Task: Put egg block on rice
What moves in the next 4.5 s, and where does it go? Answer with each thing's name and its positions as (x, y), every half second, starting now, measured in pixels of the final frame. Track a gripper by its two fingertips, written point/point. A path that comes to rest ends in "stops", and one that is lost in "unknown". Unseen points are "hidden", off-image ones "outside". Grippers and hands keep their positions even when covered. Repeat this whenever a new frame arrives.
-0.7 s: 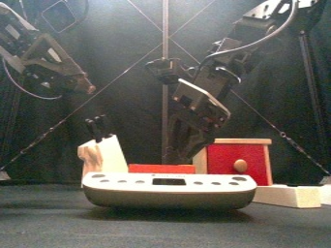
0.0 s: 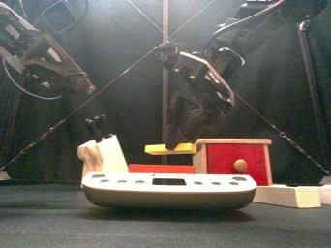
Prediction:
yellow egg block: (171, 149) (186, 145) (225, 133) (253, 129) (266, 146) (277, 167) (284, 180) stops
right gripper: (170, 150)/(176, 148) (185, 145)/(191, 144) (221, 132)/(228, 131) (249, 130)/(255, 128) (262, 147)/(267, 145) (272, 169)/(276, 166) (277, 180)/(282, 177) (274, 172)/(282, 171) (270, 165)/(282, 165) (268, 160)/(282, 161)

